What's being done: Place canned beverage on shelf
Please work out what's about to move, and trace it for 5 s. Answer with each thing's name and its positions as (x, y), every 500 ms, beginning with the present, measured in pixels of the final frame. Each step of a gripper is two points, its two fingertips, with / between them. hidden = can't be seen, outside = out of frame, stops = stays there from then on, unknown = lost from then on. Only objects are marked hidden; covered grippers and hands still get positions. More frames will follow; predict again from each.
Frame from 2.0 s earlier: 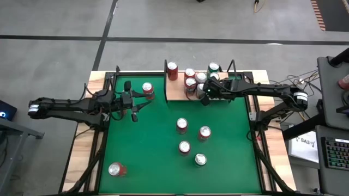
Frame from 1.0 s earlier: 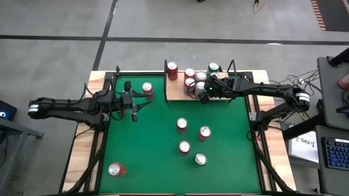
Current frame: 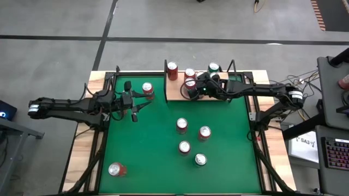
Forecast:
robot's left gripper: (150, 96)/(151, 101) (150, 96)/(151, 101) (150, 96)/(151, 101) (150, 96)/(151, 101) (150, 96)/(151, 101) (150, 98)/(151, 103) (157, 107)/(157, 112) (161, 111)/(161, 115) (172, 112)/(172, 118) (178, 109)/(178, 115) (167, 111)/(168, 116)
robot's right gripper: (196, 85)/(196, 85) (198, 87)/(198, 87) (199, 89)/(199, 89) (201, 86)/(201, 86) (199, 80)/(199, 80) (196, 93)/(196, 93) (197, 113)/(197, 113) (202, 123)/(202, 123) (202, 119)/(202, 119) (205, 113)/(205, 113) (206, 113)/(206, 113)

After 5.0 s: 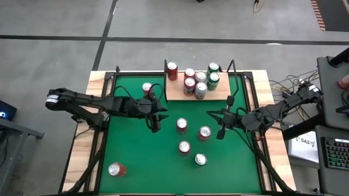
robot's left gripper: (167, 111)/(168, 116) (161, 124)/(161, 129) (146, 139)/(146, 144) (140, 155)/(139, 161) (129, 161)/(128, 167) (117, 168)/(118, 177) (114, 167)/(114, 181) (113, 165)/(113, 178) (114, 164)/(114, 177) stops
robot's right gripper: (206, 113)/(206, 113) (206, 112)/(206, 112) (206, 112)/(206, 112) (204, 116)/(204, 116) (197, 128)/(197, 128) (187, 132)/(187, 132) stops

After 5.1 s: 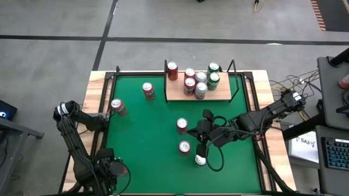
red soda can: (119, 170) (120, 170) (126, 168) (132, 167) (137, 166) (149, 156) (153, 153) (154, 151) (155, 150) (159, 148) (160, 145)
robot's left gripper: (116, 163)/(117, 176) (117, 164)/(118, 176) (117, 165)/(118, 178) (122, 165)/(121, 178) (134, 159)/(132, 172) (147, 151)/(143, 163) (152, 147)/(147, 158) (152, 146)/(147, 157) (153, 145)/(148, 156) (157, 142)/(152, 153) (158, 139)/(153, 150)
robot's right gripper: (188, 132)/(188, 132) (188, 132)/(188, 132) (188, 132)/(188, 132) (188, 132)/(188, 132) (189, 133)/(189, 133) (187, 140)/(187, 140) (176, 148)/(176, 140) (166, 151)/(164, 136) (164, 154)/(160, 139) (162, 154)/(159, 139) (160, 151)/(158, 139)

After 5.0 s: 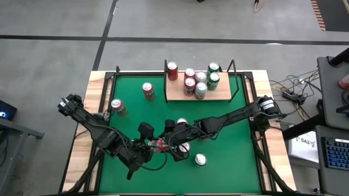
red soda can: (160, 145) (161, 139) (180, 113) (201, 101) (216, 98) (221, 97) (224, 95) (224, 94) stops
robot's left gripper: (158, 139)/(153, 150) (156, 134)/(150, 148) (146, 111)/(147, 127) (144, 105)/(146, 121) (143, 104)/(147, 119) (139, 99)/(143, 114) (131, 91)/(137, 107) (128, 89)/(134, 105) (124, 85)/(130, 101) stops
robot's right gripper: (160, 151)/(158, 139) (162, 147)/(160, 135) (176, 115)/(182, 104) (200, 102)/(209, 97) (211, 101)/(220, 97) (216, 100)/(225, 98) (217, 96)/(226, 94) (218, 95)/(227, 93) (219, 93)/(228, 92) stops

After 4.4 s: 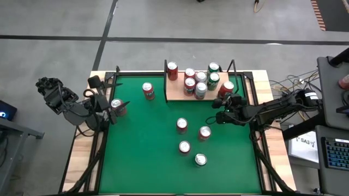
robot's left gripper: (123, 84)/(130, 100) (123, 84)/(130, 100) (123, 84)/(130, 100) (123, 84)/(130, 100) (123, 84)/(130, 100) (123, 84)/(130, 100) (123, 84)/(130, 101) (123, 84)/(130, 101) (129, 94)/(135, 110) (141, 110)/(147, 125) (144, 112)/(150, 127)
robot's right gripper: (219, 92)/(228, 91) (220, 91)/(229, 91) (218, 93)/(227, 92) (216, 92)/(225, 92) (217, 91)/(226, 91) (215, 91)/(226, 91) (215, 88)/(227, 88) (219, 84)/(231, 83) (215, 83)/(225, 80) (218, 84)/(228, 80) (223, 88)/(223, 88)

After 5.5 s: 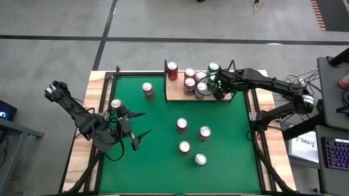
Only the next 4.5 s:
robot's right gripper: (225, 86)/(225, 86) (224, 86)/(224, 86) (226, 84)/(226, 84) (223, 81)/(223, 81) (223, 84)/(223, 84) (222, 84)/(222, 84) (221, 83)/(221, 83) (222, 81)/(222, 81) (217, 88)/(217, 88) (223, 89)/(223, 89)

